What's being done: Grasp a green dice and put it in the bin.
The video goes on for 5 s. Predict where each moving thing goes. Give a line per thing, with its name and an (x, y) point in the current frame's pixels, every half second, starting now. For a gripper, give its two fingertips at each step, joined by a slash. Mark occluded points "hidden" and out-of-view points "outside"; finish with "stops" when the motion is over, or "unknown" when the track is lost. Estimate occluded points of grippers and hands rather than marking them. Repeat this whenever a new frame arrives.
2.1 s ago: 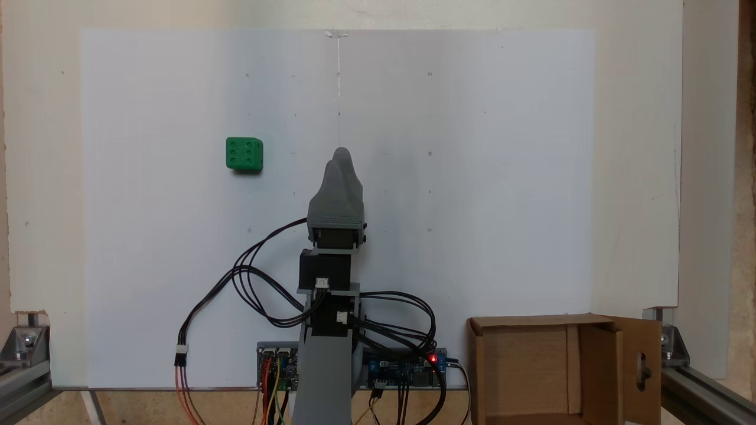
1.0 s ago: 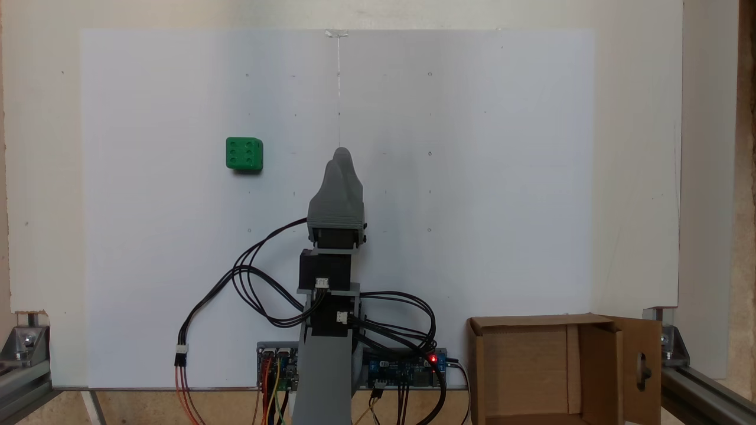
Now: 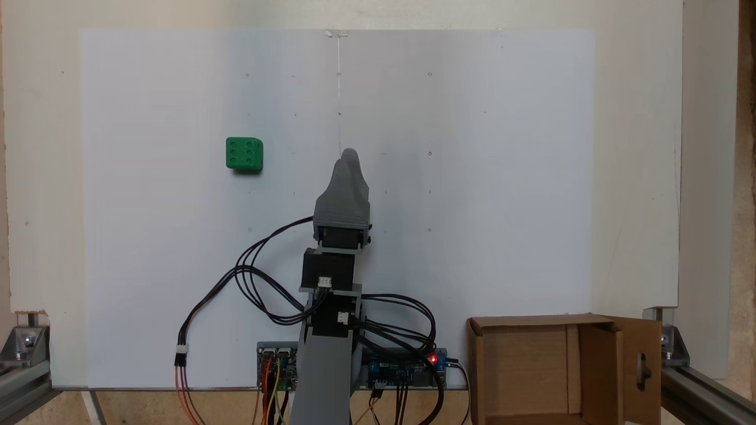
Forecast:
gripper: (342, 168)/(346, 164) (350, 136)/(351, 158) (346, 145)/(345, 183) (328, 163)/(328, 209) (306, 153)/(306, 204) (263, 135)/(269, 189) (238, 132)/(242, 186) (227, 122)/(222, 175) (227, 115)/(223, 167) (229, 113)/(224, 163) (231, 113)/(227, 162)

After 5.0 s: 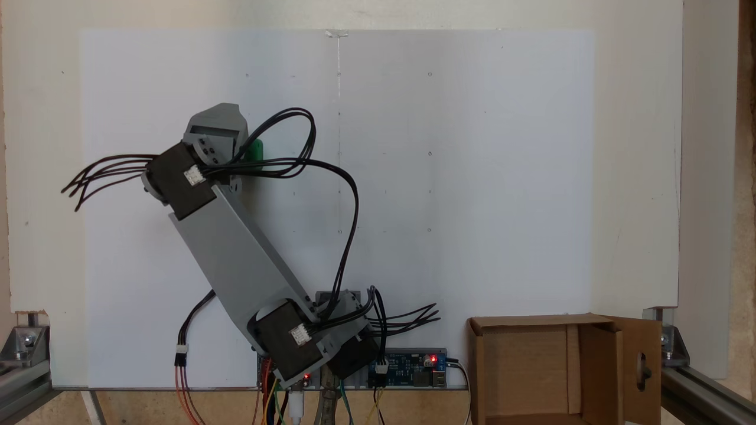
gripper: (231, 113)/(227, 162) (233, 114)/(229, 162) (231, 114)/(227, 162) (241, 120)/(236, 166) (244, 122)/(239, 167) (248, 125)/(242, 168) (252, 125)/(246, 168) (252, 132)/(247, 169) (250, 145)/(247, 169) (252, 144)/(248, 166) (257, 125)/(251, 149)

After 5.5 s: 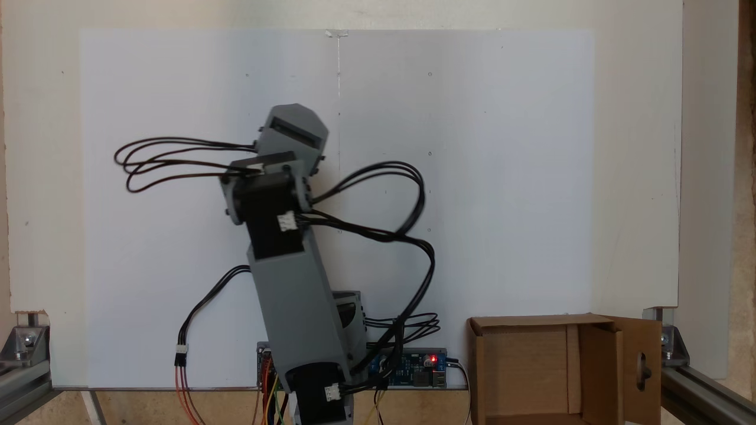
green dice: hidden hidden (512, 331) (531, 362) (563, 371) (555, 380) stops
gripper: (304, 111)/(291, 134) (462, 164)/(439, 180) (538, 303)/(510, 307) (557, 369)/(532, 369) (588, 385)/(538, 382) (571, 354)/(518, 360) (529, 250)/(475, 269) (376, 116)/(357, 168) (331, 108)/(324, 150) (349, 96)/(340, 124) (361, 111)/(350, 130)

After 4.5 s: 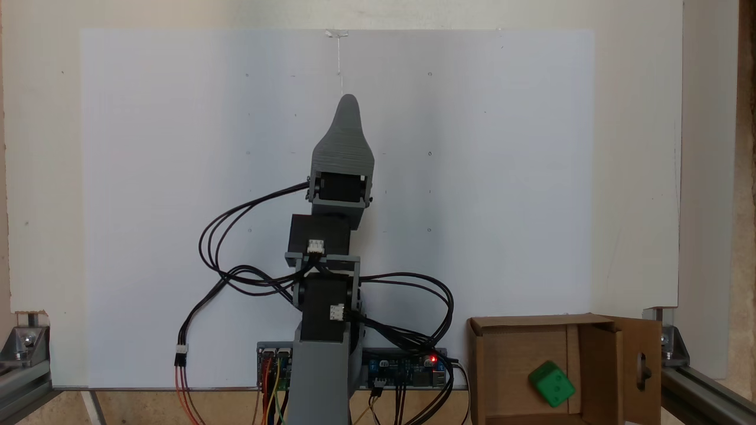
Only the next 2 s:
gripper: (349, 96)/(340, 124) (361, 111)/(350, 130) (358, 150)/(349, 153) (355, 176)/(347, 165) (350, 175)/(343, 165)

